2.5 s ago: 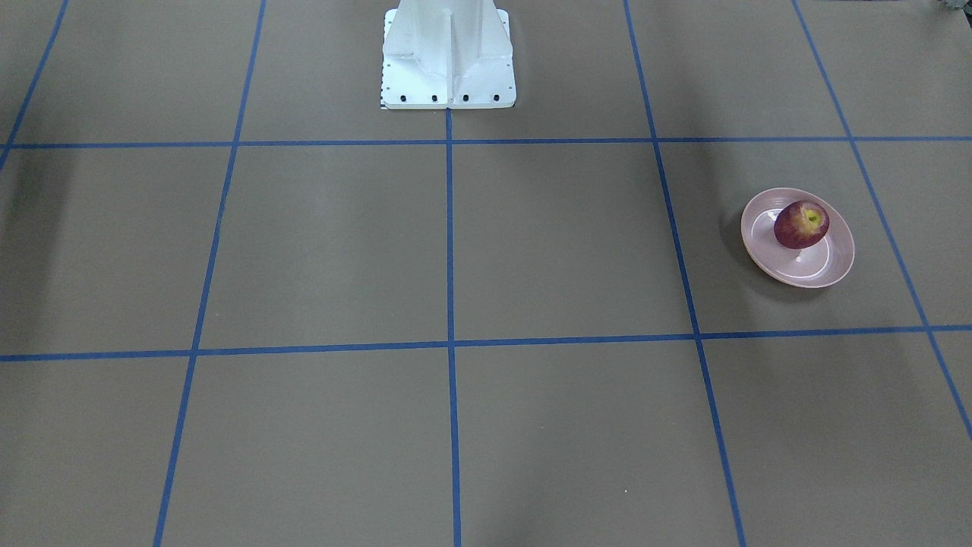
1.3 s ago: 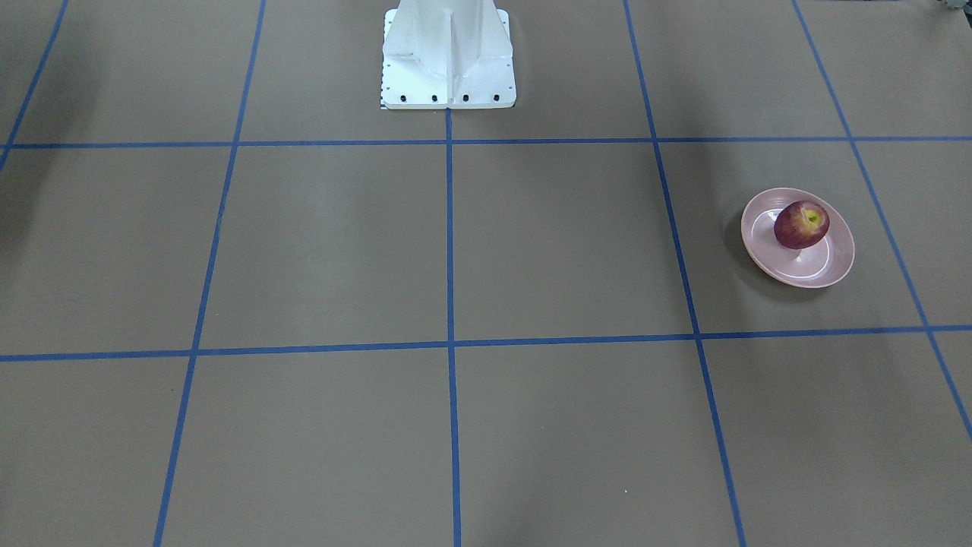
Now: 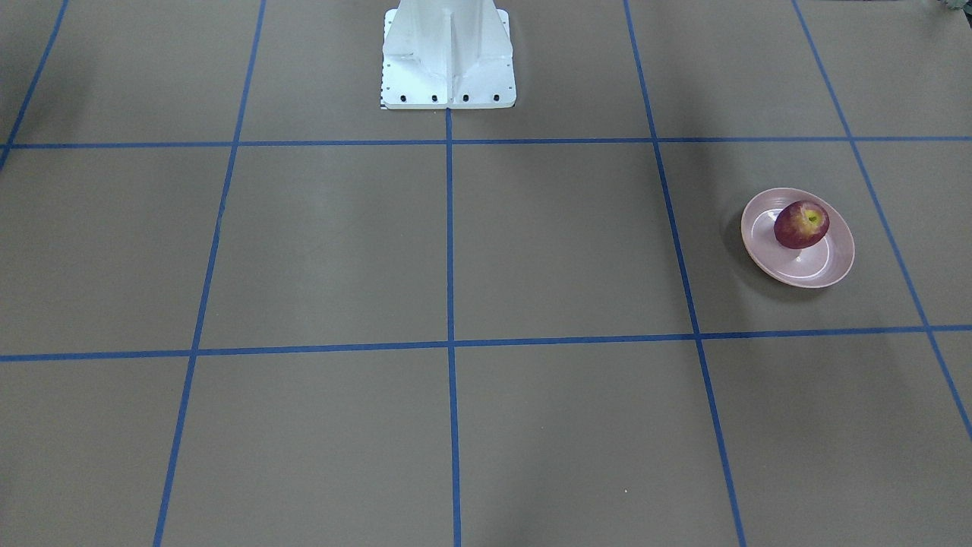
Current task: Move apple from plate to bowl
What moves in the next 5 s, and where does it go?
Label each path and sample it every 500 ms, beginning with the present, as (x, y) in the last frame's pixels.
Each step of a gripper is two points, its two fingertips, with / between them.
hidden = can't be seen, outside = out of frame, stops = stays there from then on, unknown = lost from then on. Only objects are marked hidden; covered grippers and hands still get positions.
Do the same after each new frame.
small pink bowl: hidden hidden hidden hidden hidden (354, 285) (399, 283) (443, 280) (456, 280) stops
robot's right gripper: outside outside outside outside (148, 307)/(146, 307) (345, 282)/(343, 281) (414, 272)/(412, 271) (425, 273)/(423, 272) (434, 280)/(418, 275) (429, 291)/(379, 278) (293, 339)/(230, 332)

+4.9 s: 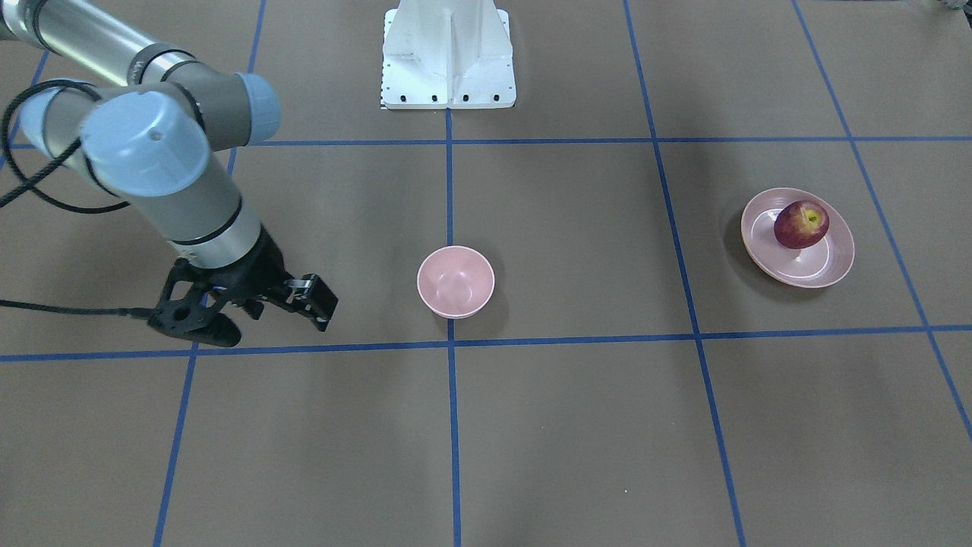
red apple: (802, 225) (802, 225) (802, 225) (802, 225) (802, 225) (802, 225) (792, 225) (782, 225) (757, 227) (656, 241) (556, 255)
robot's left gripper: outside outside (958, 223)/(901, 208) (882, 233)/(828, 219) (843, 228)/(792, 215) (835, 227)/(786, 215) (826, 235)/(779, 223) (813, 234)/(773, 222) (781, 234)/(738, 225) (660, 238)/(615, 235) (537, 245)/(491, 250)
robot's right gripper: (330, 329)/(269, 319) (127, 357)/(55, 361) outside outside outside outside outside outside stops

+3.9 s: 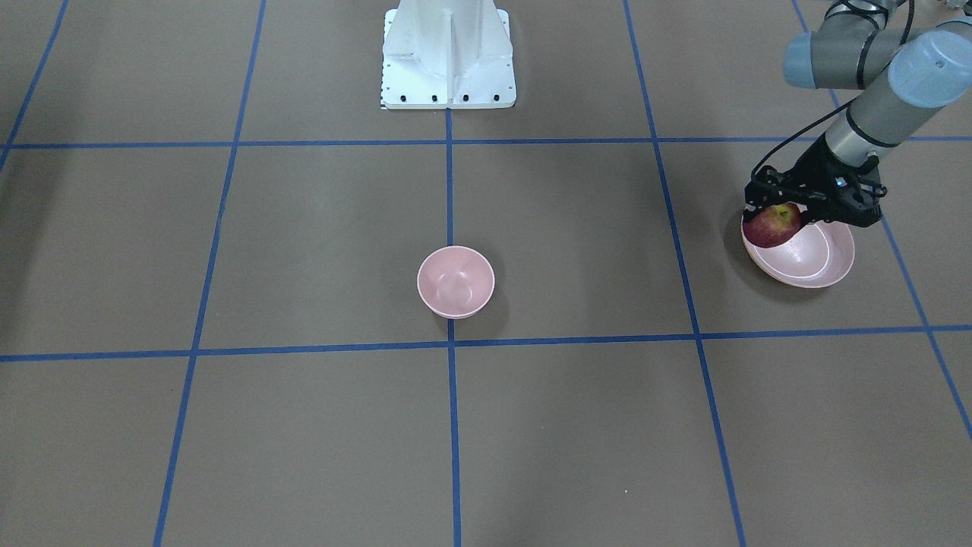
red apple: (773, 225) (672, 239) (572, 253) (471, 266) (460, 277) stops
robot's left gripper: (790, 232)/(748, 222) (683, 239)/(639, 235) (556, 241)/(509, 245) (488, 264)/(441, 271) (477, 284)/(432, 291) (484, 284)/(430, 292) (501, 273)/(445, 278) (638, 256)/(580, 252) (857, 261)/(791, 249) outside/(943, 216) outside

